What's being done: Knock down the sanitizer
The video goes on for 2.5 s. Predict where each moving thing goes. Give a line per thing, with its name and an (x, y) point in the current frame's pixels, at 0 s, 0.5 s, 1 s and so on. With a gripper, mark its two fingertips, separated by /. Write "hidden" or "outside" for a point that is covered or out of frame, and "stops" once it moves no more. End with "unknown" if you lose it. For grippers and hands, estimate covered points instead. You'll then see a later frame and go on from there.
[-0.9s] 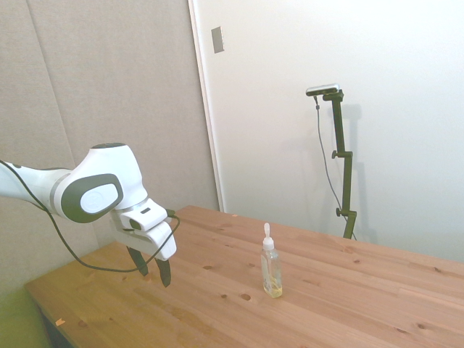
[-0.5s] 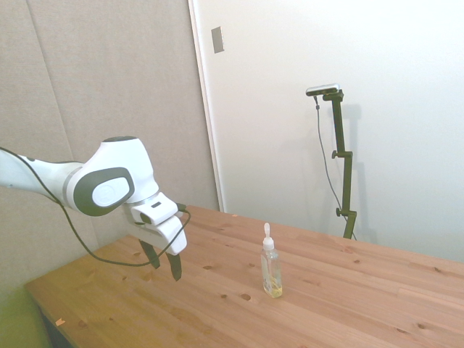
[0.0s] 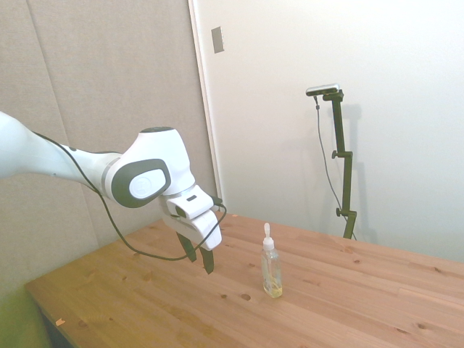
clear sanitizer pump bottle: (271, 267) (271, 267) (271, 267) (275, 267) (287, 268) (299, 269)
robot gripper: (193, 261)/(210, 273) (223, 260)/(232, 267) (243, 270)/(246, 271) (263, 266)/(265, 267) (275, 259)/(277, 260) (286, 252)/(288, 253)

